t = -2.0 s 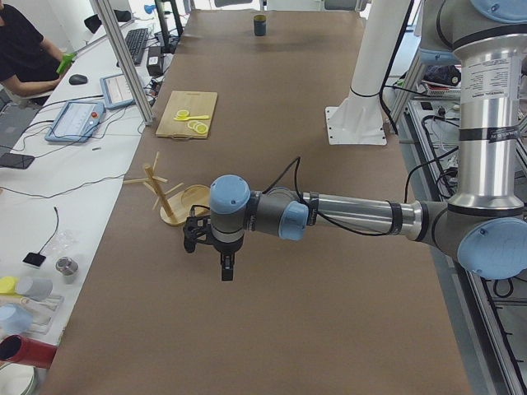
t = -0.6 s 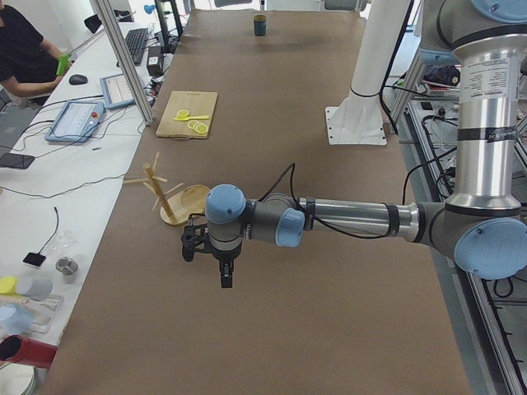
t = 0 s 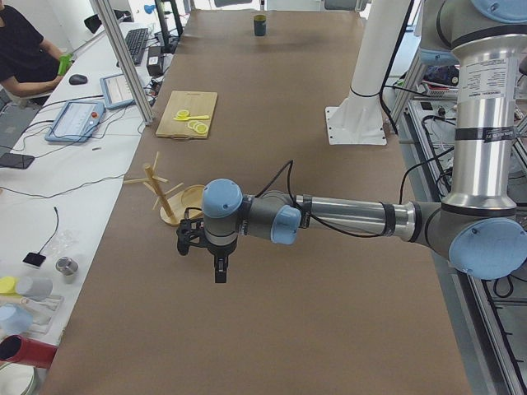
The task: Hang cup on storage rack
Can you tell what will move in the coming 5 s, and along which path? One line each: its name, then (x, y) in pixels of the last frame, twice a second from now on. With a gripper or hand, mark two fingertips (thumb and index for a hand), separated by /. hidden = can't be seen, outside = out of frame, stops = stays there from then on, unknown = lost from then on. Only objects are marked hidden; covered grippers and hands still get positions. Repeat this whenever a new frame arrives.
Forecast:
dark blue mug with yellow interior: (260, 26) (260, 26) (260, 26) (260, 26) (260, 26) (260, 26) (260, 26) (260, 26) (256, 21) (250, 14) (245, 13)
human hand on the left: (62, 76)/(67, 74) (63, 71)/(69, 70) (65, 67)/(70, 66) (67, 62)/(72, 61) (63, 70)/(68, 70) (59, 77)/(64, 78) (57, 78)/(62, 79) (56, 79)/(61, 80) (55, 78)/(60, 78) (54, 77)/(60, 77) (55, 74)/(61, 73)
robot's left gripper: (221, 278)/(222, 249) (210, 270)/(213, 241) (198, 261)/(203, 234) (197, 253)/(203, 226) stops
robot's right gripper: (263, 5)/outside (260, 5)/outside (258, 9)/(257, 2) (261, 10)/(258, 4) (256, 9)/(250, 4) (254, 13)/(247, 8) (256, 15)/(249, 11) (258, 20)/(251, 16) (257, 22)/(255, 21) (254, 13)/(254, 13) (241, 4)/(241, 4)

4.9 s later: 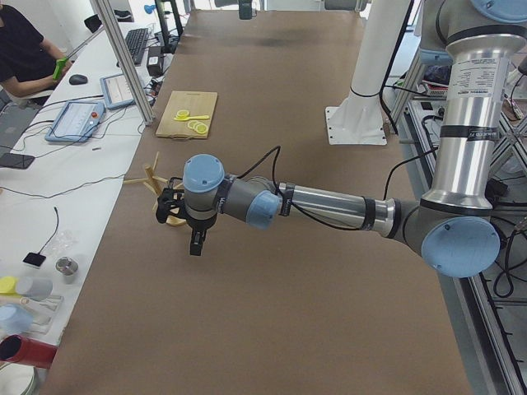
dark blue mug with yellow interior: (245, 9) (244, 29) (242, 49) (248, 72) (263, 97) (262, 106) (258, 112) (253, 117) stops
human hand on the left: (54, 76)/(60, 75) (60, 66)/(67, 67) (67, 57)/(74, 59) (70, 55)/(77, 56) (69, 61)/(76, 59) (65, 70)/(70, 69) (64, 62)/(70, 62) (62, 53)/(70, 54) (62, 53)/(70, 55) (63, 58)/(71, 59) (64, 62)/(71, 63)
human hand on the right: (66, 60)/(72, 63) (65, 57)/(70, 61) (63, 55)/(68, 59) (63, 55)/(68, 59) (64, 57)/(68, 62) (66, 59)/(69, 64) (62, 56)/(66, 61) stops
robot's left gripper: (197, 250)/(204, 223) (198, 251)/(204, 223) (196, 245)/(199, 217) (196, 248)/(198, 220) (198, 251)/(200, 222) (199, 252)/(201, 223) (199, 254)/(201, 225) (199, 254)/(201, 226) (199, 253)/(200, 225) (199, 215)/(206, 190) (216, 173)/(227, 153)
robot's right gripper: (244, 5)/(244, 5) (227, 9)/(227, 9) (230, 39)/(230, 39) (252, 73)/(253, 73) (265, 94)/(265, 94) (265, 104)/(266, 103) (261, 112)/(262, 111) (257, 115)/(258, 115) (245, 109)/(258, 108) (229, 79)/(247, 79) (223, 59)/(239, 57)

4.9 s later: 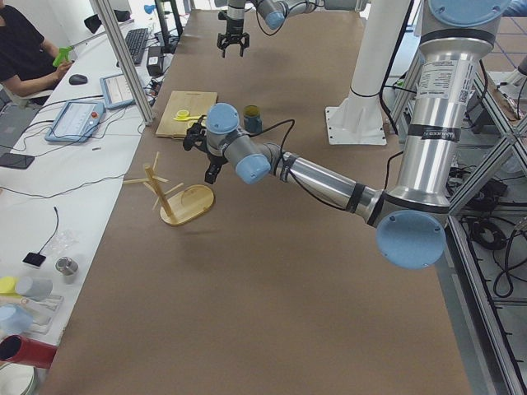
dark blue mug with yellow interior: (252, 118) (252, 118) (252, 118) (252, 118) (252, 118) (252, 118) (252, 118) (250, 116) (247, 110) (245, 105) (243, 103)
human hand on the left: (64, 62)/(72, 63) (64, 65)/(71, 65) (64, 69)/(70, 68) (63, 73)/(68, 71) (64, 69)/(70, 66) (65, 66)/(72, 64) (64, 64)/(71, 63) (64, 64)/(71, 63) (64, 66)/(71, 64) stops
robot's left gripper: (213, 179)/(224, 158) (230, 144)/(243, 127) (241, 134)/(255, 122) (256, 129)/(269, 117) (264, 124)/(277, 114) (259, 123)/(272, 112) (253, 128)/(265, 117) (253, 129)/(262, 121) (255, 125)/(259, 122) (250, 115)/(253, 113) (253, 105)/(256, 102)
robot's right gripper: (223, 61)/(239, 59) (223, 49)/(234, 43) (220, 33)/(224, 25) (222, 24)/(221, 15) (228, 22)/(227, 15) (234, 19)/(232, 13) (234, 17)/(232, 12) (233, 17)/(231, 11) (232, 17)/(231, 11) (231, 14)/(230, 9) (232, 12)/(230, 6)

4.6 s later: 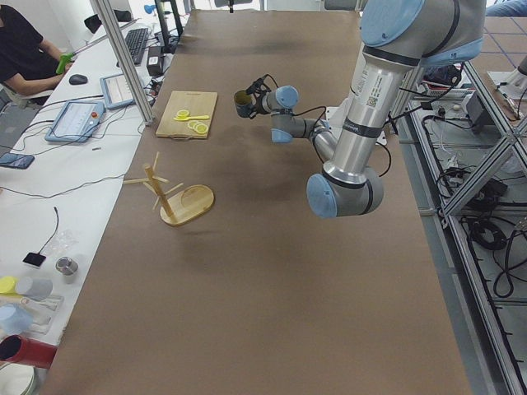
dark blue mug with yellow interior: (244, 104) (243, 103) (242, 103) (241, 103) (223, 106) (207, 110) (199, 116) (190, 122) (183, 126) (177, 126) (174, 129)
robot's left gripper: (249, 111)/(252, 109) (254, 108)/(257, 104) (260, 123)/(262, 119) (252, 116)/(254, 111) (239, 107)/(241, 102) (215, 121)/(215, 116) (207, 127)/(207, 122) (201, 132)/(201, 128) (195, 126)/(193, 122) (190, 129)/(188, 125) (189, 130)/(187, 126)

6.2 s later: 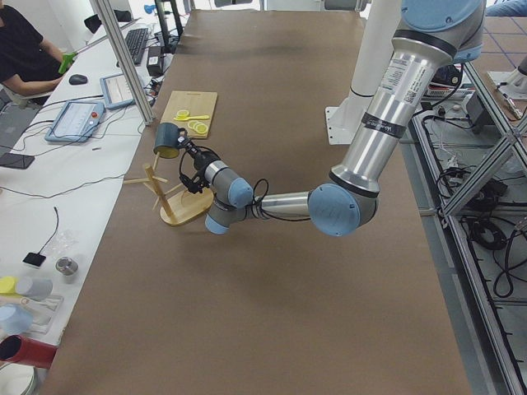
dark blue mug with yellow interior: (168, 140) (167, 145) (165, 150) (163, 154) (164, 158) stops
robot's left gripper: (183, 142)/(180, 139) (182, 146)/(179, 143) (179, 150)/(176, 148) (178, 153)/(175, 151) (177, 156)/(174, 154) (178, 163)/(167, 155) (173, 165)/(157, 154) (179, 163)/(161, 152) (198, 163)/(181, 150) (179, 163)/(167, 137) (162, 191)/(164, 149)

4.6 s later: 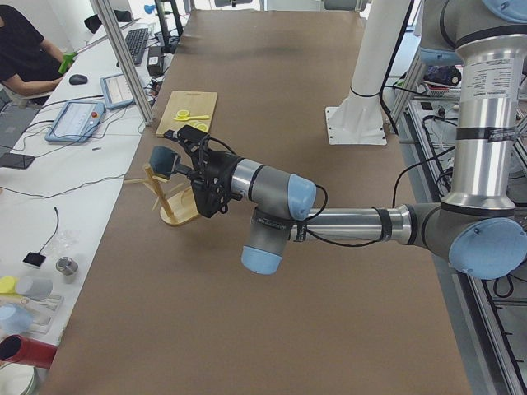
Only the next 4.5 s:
robot's left gripper: (174, 166)/(166, 135) (159, 202)/(163, 158) (151, 241)/(157, 199) (167, 289)/(169, 251) (185, 305)/(188, 271) (201, 281)/(204, 251) (225, 272)/(226, 243) (242, 275)/(242, 245) (245, 275)/(245, 246) (246, 277)/(249, 248)
robot's right gripper: (233, 9)/(231, 3) (234, 9)/(231, 3) (237, 9)/(235, 2) (244, 9)/(244, 2) (255, 5)/outside (260, 5)/outside (259, 3)/outside (257, 3)/outside (256, 5)/outside (255, 6)/outside

